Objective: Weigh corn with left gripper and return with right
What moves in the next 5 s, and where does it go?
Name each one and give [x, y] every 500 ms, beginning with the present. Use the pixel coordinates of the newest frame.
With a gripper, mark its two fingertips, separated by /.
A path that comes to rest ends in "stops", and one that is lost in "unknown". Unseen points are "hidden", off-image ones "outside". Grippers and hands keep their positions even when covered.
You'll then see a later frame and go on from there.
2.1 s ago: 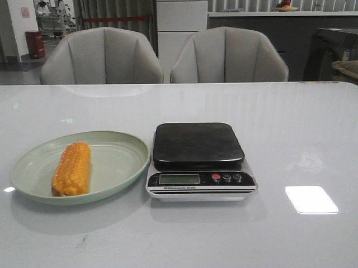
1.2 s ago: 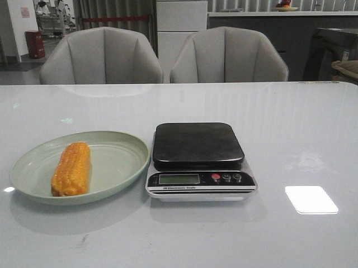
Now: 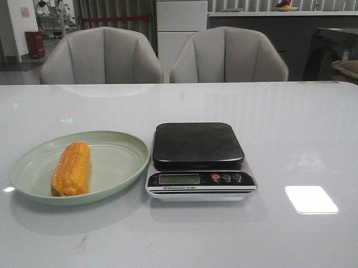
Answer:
orange corn cob: [72, 170] [72, 170] [72, 170] [78, 167] [152, 107] [191, 136] [188, 138] [186, 139] [190, 139] stops
robot's left gripper: outside outside [41, 143]/[82, 142] [76, 188]/[105, 188] [155, 120]/[174, 118] [188, 146]/[220, 142] [158, 78]/[194, 71] [11, 38]/[52, 29] outside outside outside

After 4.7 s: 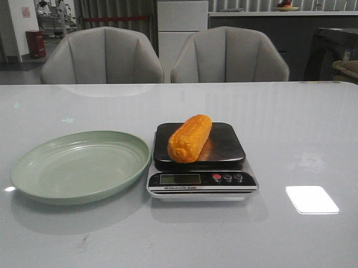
orange corn cob: [190, 139] [189, 139] [189, 139] [189, 139] [189, 139] [181, 134] [116, 128] [82, 167] [80, 169] stops
robot's right gripper: outside outside outside [222, 34]/[271, 45] [167, 87]/[211, 93] [161, 149]/[197, 155] [95, 139]/[129, 145] [48, 175]/[96, 180] [132, 87]/[176, 87] [250, 42]/[301, 45] outside

